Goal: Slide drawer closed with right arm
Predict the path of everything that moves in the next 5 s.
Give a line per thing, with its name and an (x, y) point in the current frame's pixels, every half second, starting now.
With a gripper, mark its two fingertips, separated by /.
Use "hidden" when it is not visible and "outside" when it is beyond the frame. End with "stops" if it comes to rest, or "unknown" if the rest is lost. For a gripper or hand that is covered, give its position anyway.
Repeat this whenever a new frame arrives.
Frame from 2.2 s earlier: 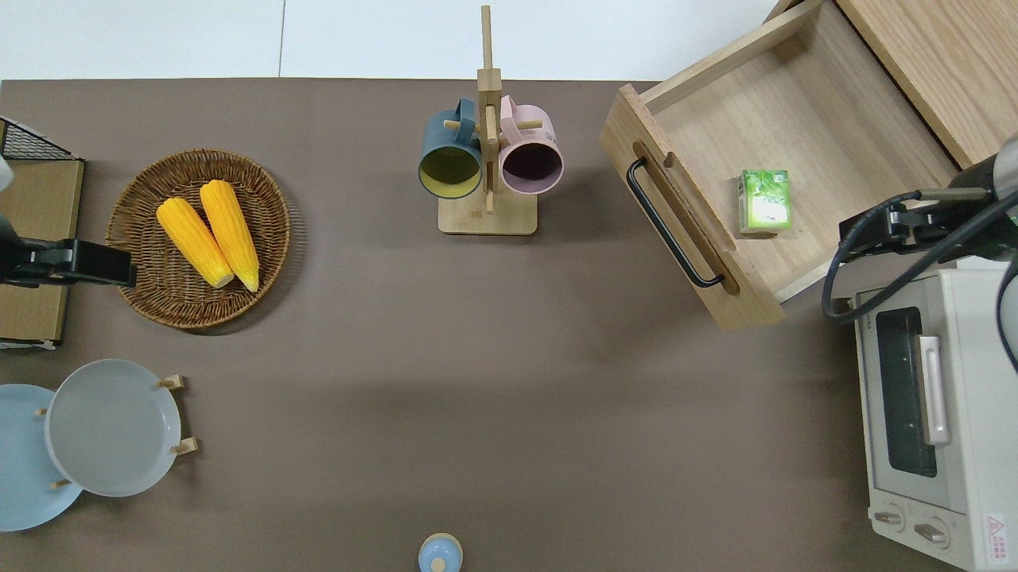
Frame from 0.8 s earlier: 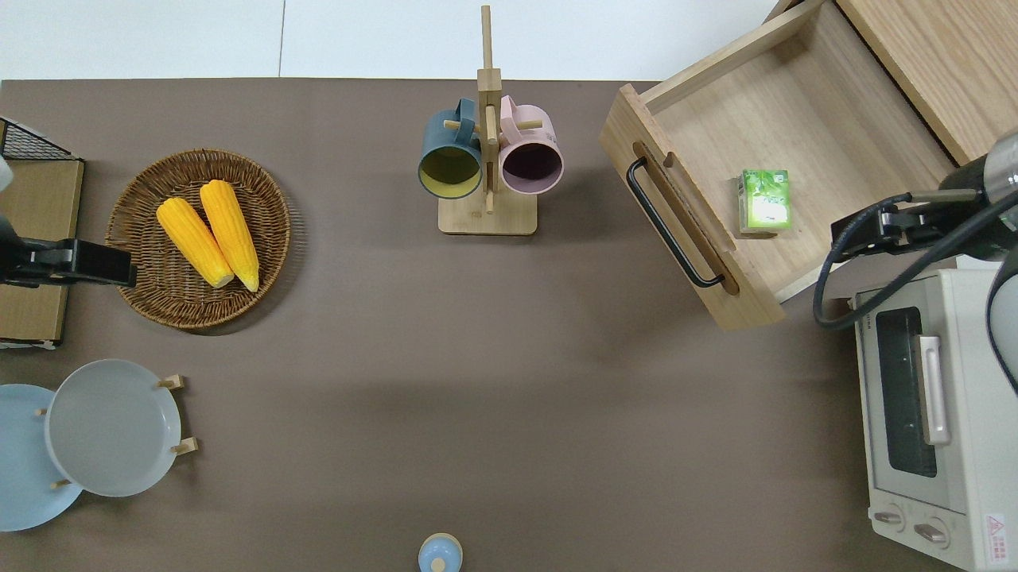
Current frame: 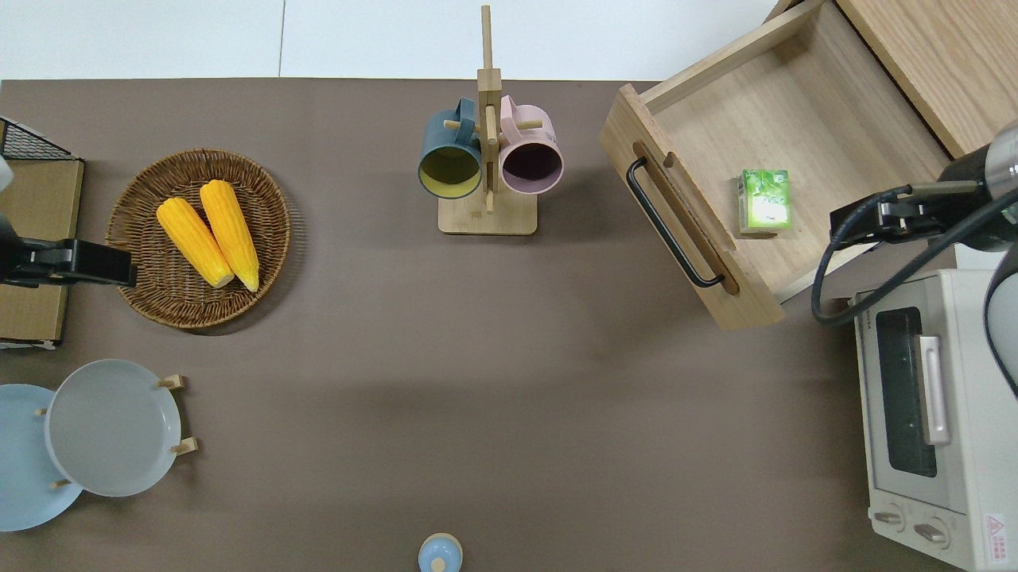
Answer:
robot's right gripper: (927, 238)/(836, 241) (919, 209)/(829, 211) (919, 208)/(830, 210) (928, 207)/(838, 208) (929, 207)/(840, 207) (926, 207)/(836, 208) (907, 209)/(820, 212) (863, 222)/(840, 224) (814, 233)/(813, 233) (728, 243)/(727, 243) (661, 247)/(660, 247)

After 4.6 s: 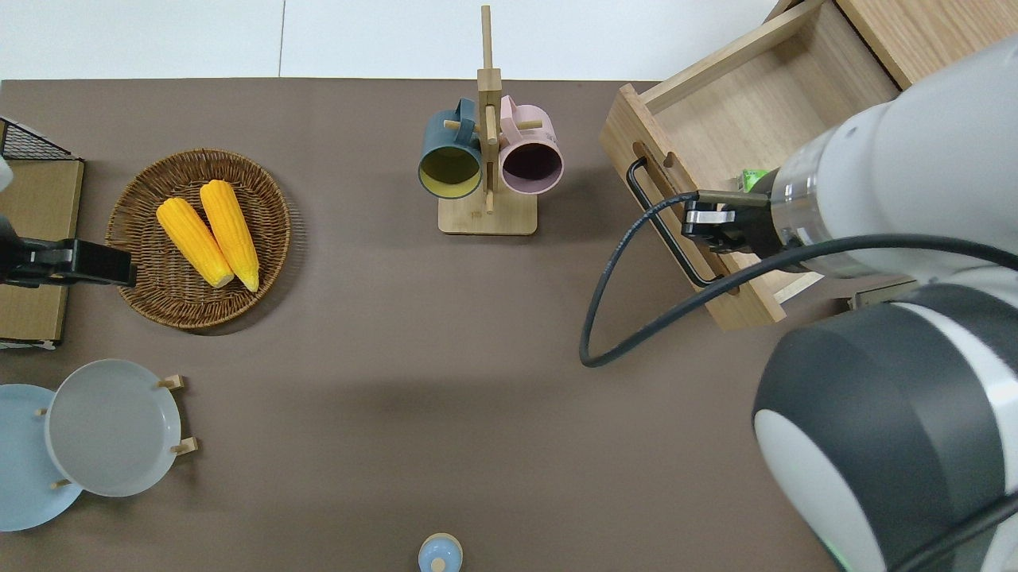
wooden drawer with black handle: (779, 162) (779, 162) (779, 162) (779, 162) (779, 162) (797, 152) (822, 138) (851, 121) (890, 98) (920, 80) (935, 70)
robot's right gripper: (717, 244)/(716, 243) (642, 248)/(641, 248) (600, 261)/(600, 261) (594, 269)/(593, 268) (604, 260)/(604, 259) (623, 234)/(623, 233) (649, 198)/(648, 198) (683, 187)/(682, 187) (725, 173)/(724, 172) (754, 162)/(753, 162) (790, 159)/(790, 158)

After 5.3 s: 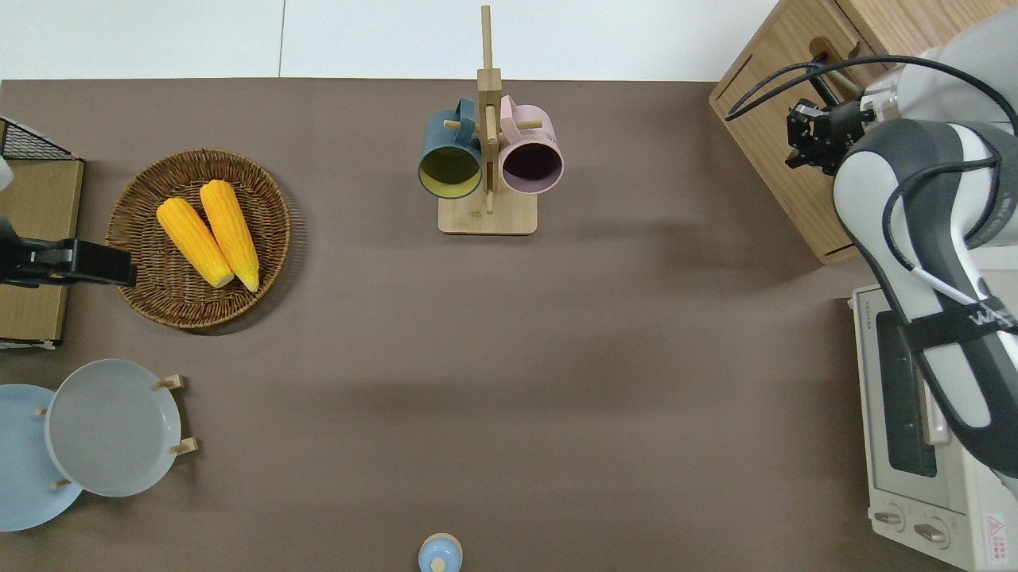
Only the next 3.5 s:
robot's right gripper: (791, 159)/(791, 158) (794, 163)/(794, 163) (795, 165)/(794, 164) (773, 169)/(773, 169) (724, 186)/(724, 186) (732, 223)/(731, 223) (823, 221)/(822, 221) (830, 219)/(818, 221)

